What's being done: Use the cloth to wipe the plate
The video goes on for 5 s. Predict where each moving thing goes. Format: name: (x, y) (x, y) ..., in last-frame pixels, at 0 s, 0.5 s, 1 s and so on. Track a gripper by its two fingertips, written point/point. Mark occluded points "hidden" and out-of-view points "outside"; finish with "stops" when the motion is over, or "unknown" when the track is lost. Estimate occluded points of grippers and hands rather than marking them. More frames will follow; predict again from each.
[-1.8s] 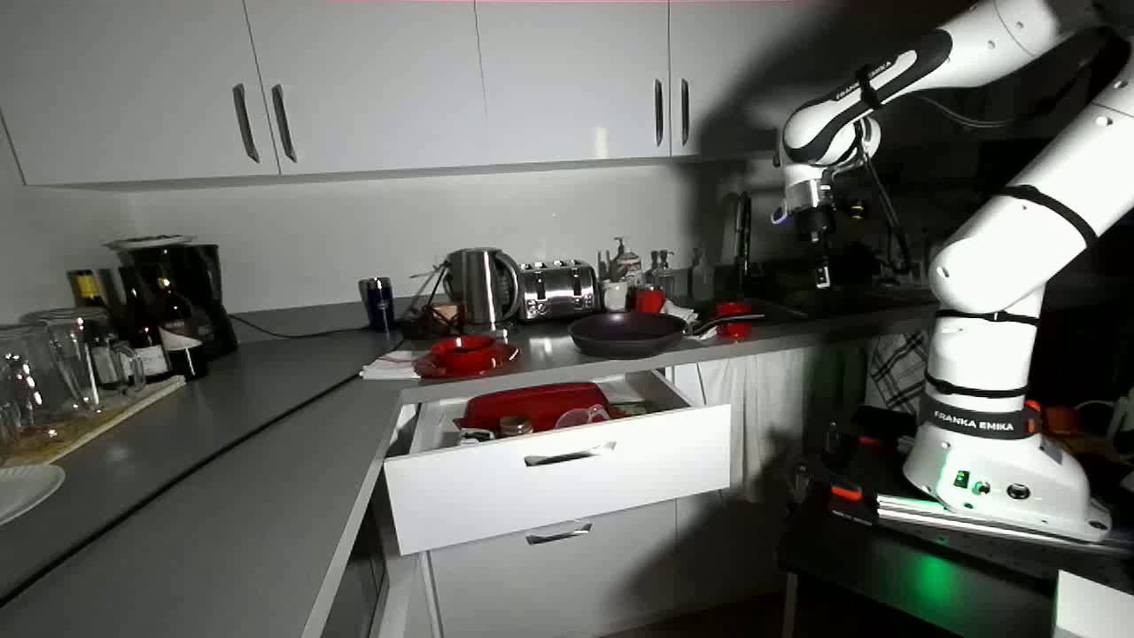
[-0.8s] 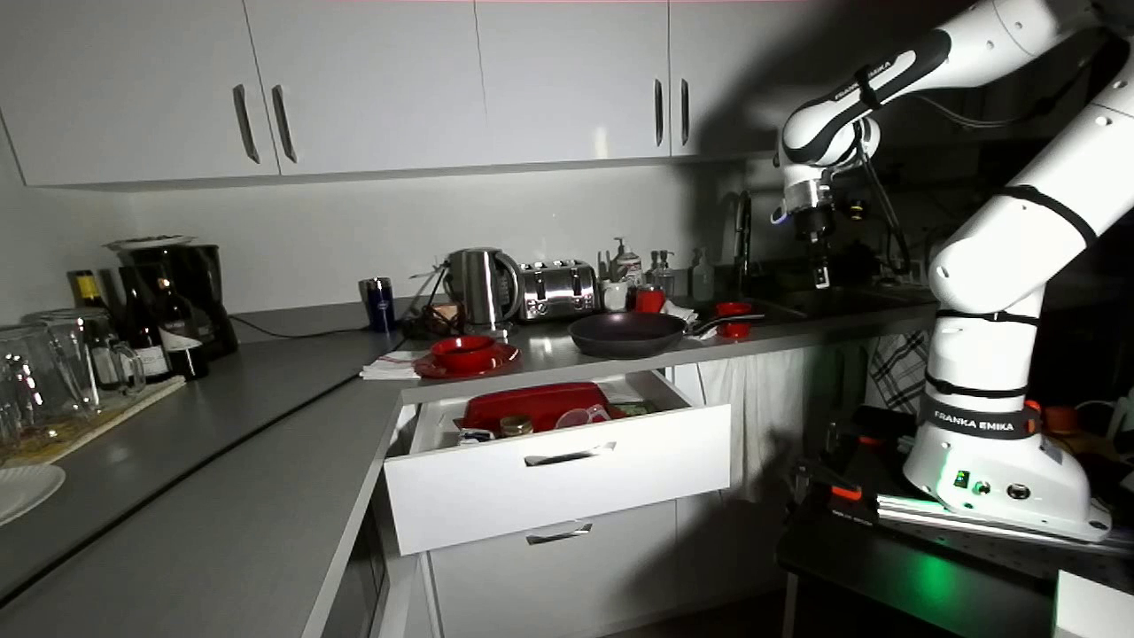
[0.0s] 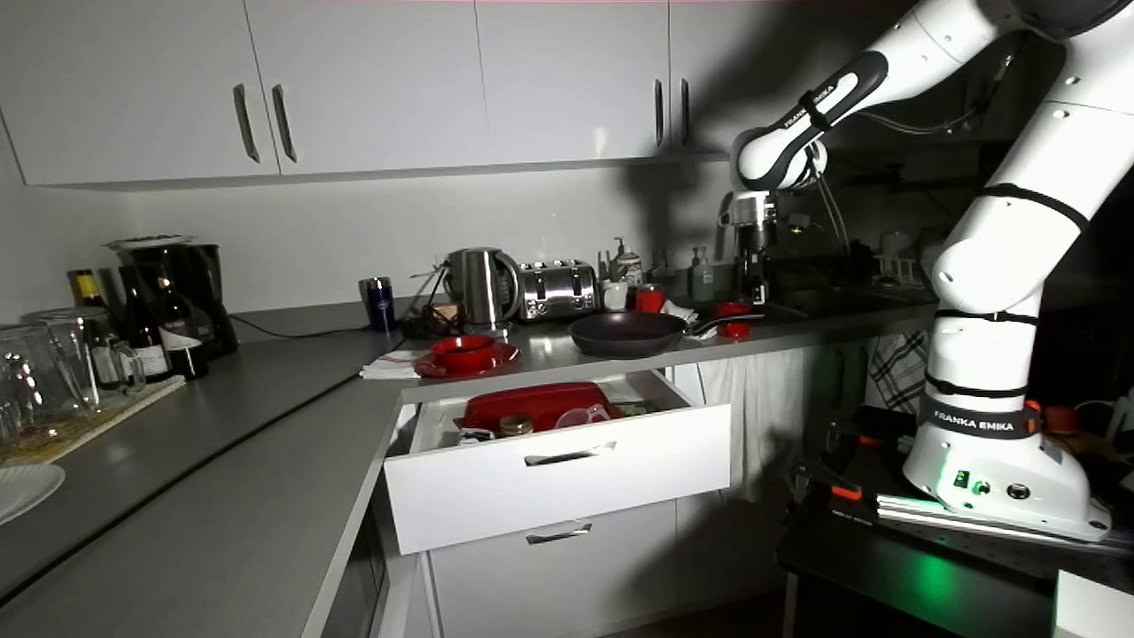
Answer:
gripper: (764, 299)/(761, 305) (747, 263)/(735, 271) (741, 254)/(731, 268) (721, 257)/(711, 273) (705, 268)/(694, 284) (706, 287)/(692, 301) (703, 292)/(687, 301) (694, 299)/(678, 305) (697, 302)/(678, 307) (701, 311)/(679, 316) (701, 318)/(679, 323)

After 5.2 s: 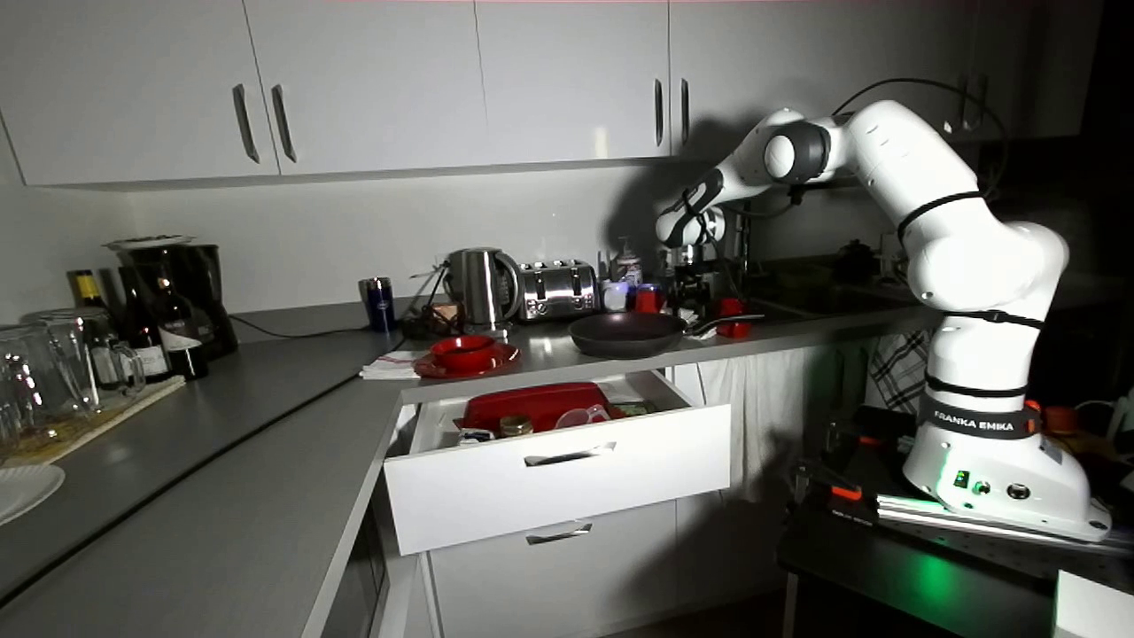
white cloth with red stripes: (679, 315) (679, 315) (679, 315) (680, 313) (675, 298) (671, 285) (661, 273) (652, 271) (649, 280) (666, 277) (667, 295)
gripper: (701, 317)/(679, 322) (698, 320)/(683, 323) (692, 320)/(687, 321) (691, 315)/(687, 316) (687, 288)/(684, 289) (684, 265)/(681, 266) (673, 256)/(671, 257) (664, 255)/(662, 257) (673, 244)/(671, 246) (683, 242)/(681, 243) (695, 266)/(692, 267)

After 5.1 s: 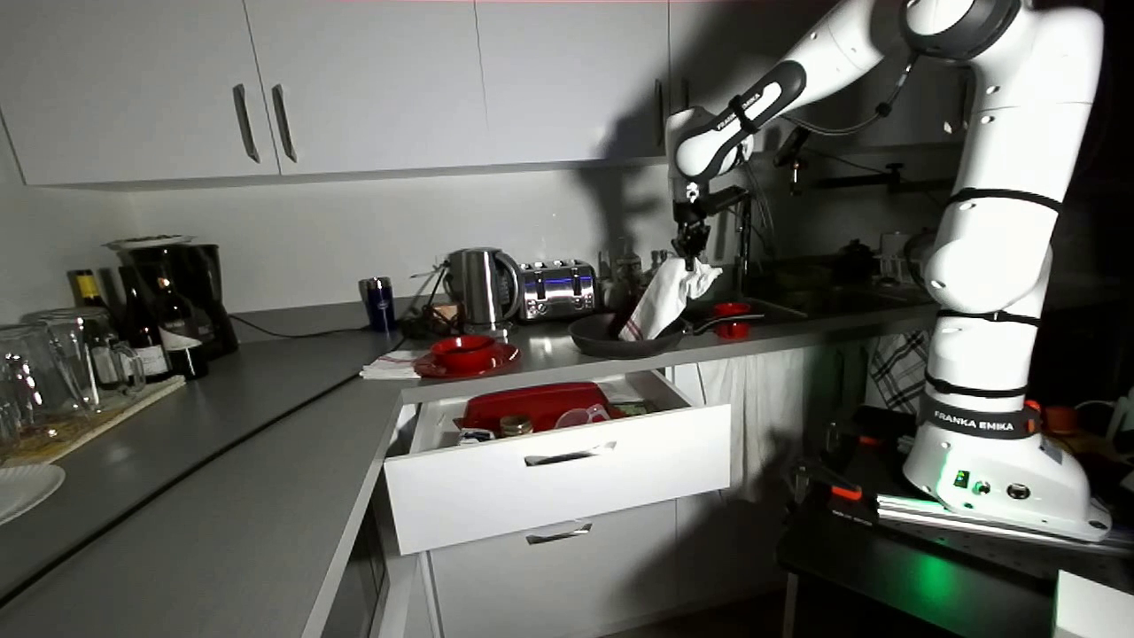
white cloth with red stripes: (666, 298) (673, 314) (672, 321) (672, 319) (672, 319) (668, 312) (657, 312) (647, 316) stops
gripper: (695, 270)/(692, 272) (693, 300)/(690, 302) (690, 316)/(687, 318) (687, 314)/(685, 317) (687, 313)/(684, 316) (682, 300)/(679, 303) (672, 297)/(669, 300) (658, 306)/(654, 307) (659, 318)/(656, 319) (656, 322)/(653, 323) (659, 341)/(655, 341)

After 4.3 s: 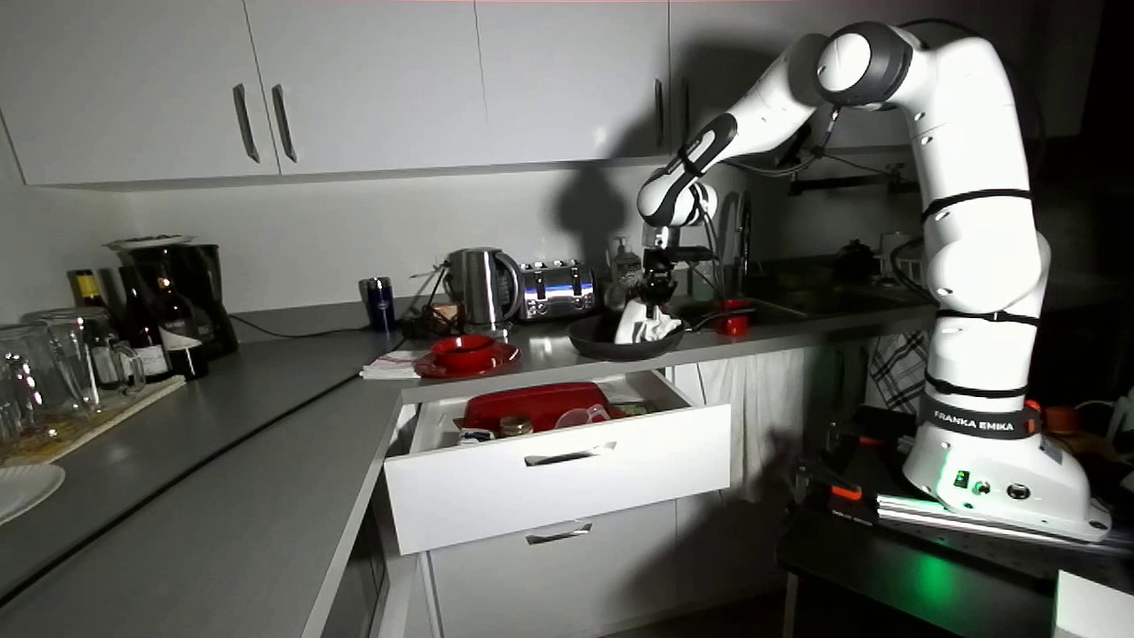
white cloth with red stripes: (643, 323) (644, 323) (646, 324) (646, 325) (627, 328) (615, 330) (629, 323) (637, 322) (633, 326) stops
gripper: (656, 320)/(652, 320) (659, 336)/(655, 337) (658, 337)/(654, 338) (665, 325)/(661, 326) (646, 331)/(642, 332) (624, 338)/(620, 339) (647, 318)/(643, 319) (662, 307)/(659, 307) (650, 320)/(646, 321) (649, 333)/(646, 334) (647, 331)/(643, 332)

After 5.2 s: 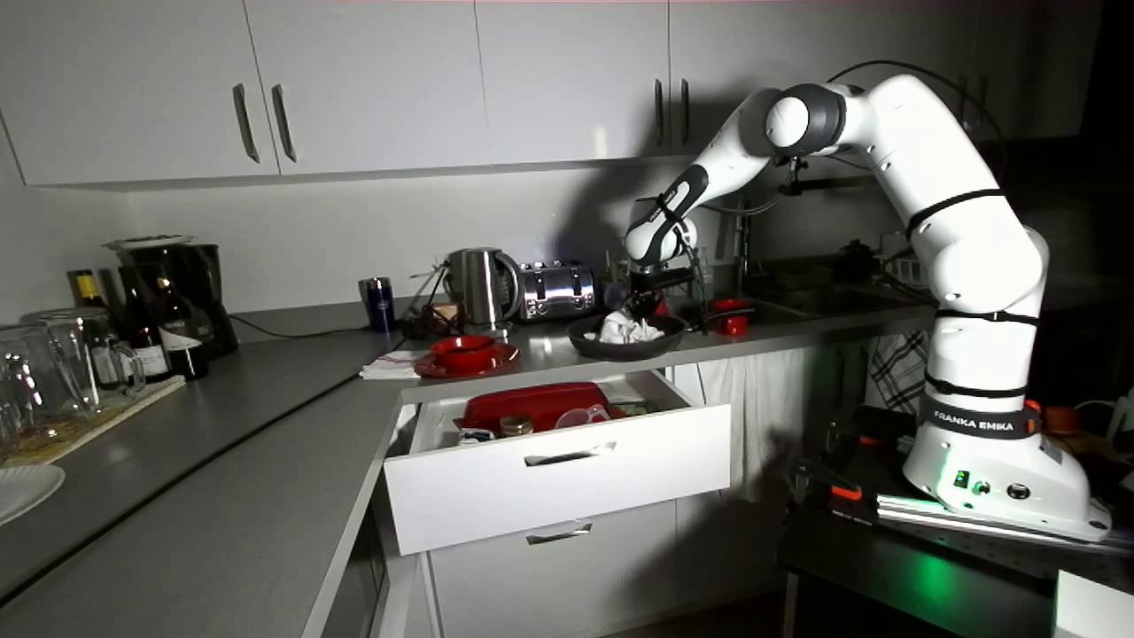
gripper: (643, 329)/(639, 331) (628, 323)/(624, 324) (623, 328)/(620, 329) (623, 328)/(620, 330) (623, 328)/(620, 330) (617, 335)/(613, 336) (616, 338)/(613, 340) (618, 339)/(615, 341) (629, 336)/(626, 337) (647, 330)/(644, 331) (637, 333)/(634, 335)

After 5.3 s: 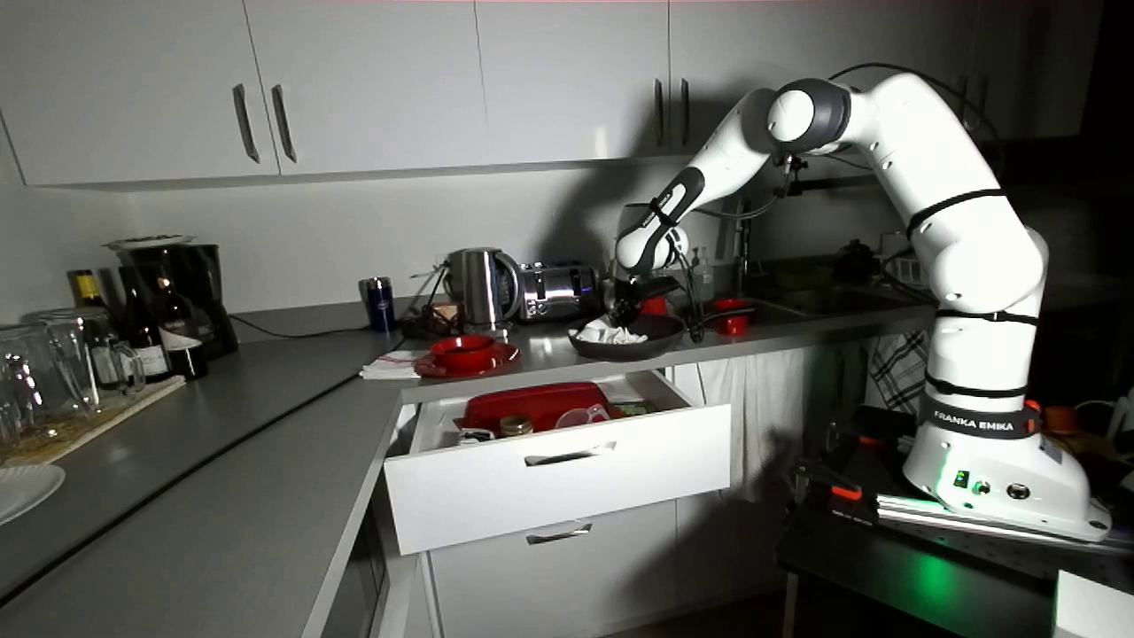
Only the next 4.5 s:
white cloth with red stripes: (608, 333) (604, 335) (620, 333) (638, 330) (630, 332) (619, 334) (617, 335) (635, 332) (649, 330) (649, 330)
gripper: (623, 338)/(620, 340) (622, 342)/(619, 344) (645, 339)/(642, 341) (663, 333)/(660, 335) (659, 338)/(656, 340) (645, 347)/(642, 349) (642, 350)/(639, 351) (663, 341)/(660, 343) stops

